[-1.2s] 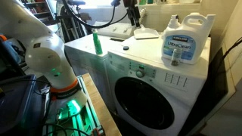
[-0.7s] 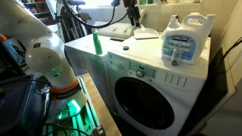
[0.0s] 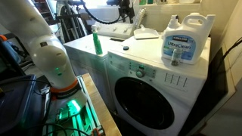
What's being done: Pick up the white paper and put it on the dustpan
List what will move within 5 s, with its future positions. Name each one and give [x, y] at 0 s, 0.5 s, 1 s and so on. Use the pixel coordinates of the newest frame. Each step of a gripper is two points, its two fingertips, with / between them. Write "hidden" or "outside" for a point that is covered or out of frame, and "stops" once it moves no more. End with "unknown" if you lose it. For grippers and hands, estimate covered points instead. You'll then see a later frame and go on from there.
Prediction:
gripper: [132, 23]/[125, 22] [129, 24]/[121, 23] [126, 28]/[118, 27] [122, 34]/[115, 34] [124, 38]/[117, 39] [124, 40]/[116, 40] [123, 43]/[118, 43] [121, 42]/[121, 42] [123, 42]/[123, 42] [127, 43]/[126, 43] [124, 35]/[118, 35]

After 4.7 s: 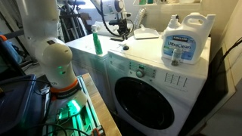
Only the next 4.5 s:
white paper: [130, 42] [130, 42] [130, 42] [130, 42] [129, 39] [130, 30] [134, 23] [141, 21] [145, 24] [146, 31]
gripper: [127, 40]/[124, 39] [125, 36]/[118, 36] [126, 43]/[119, 42] [124, 43]/[120, 43] [123, 42]/[123, 42] [124, 26]/[124, 26] [127, 18]/[126, 18] [135, 14]/[135, 14] [136, 21]/[136, 21] [139, 27]/[137, 26]

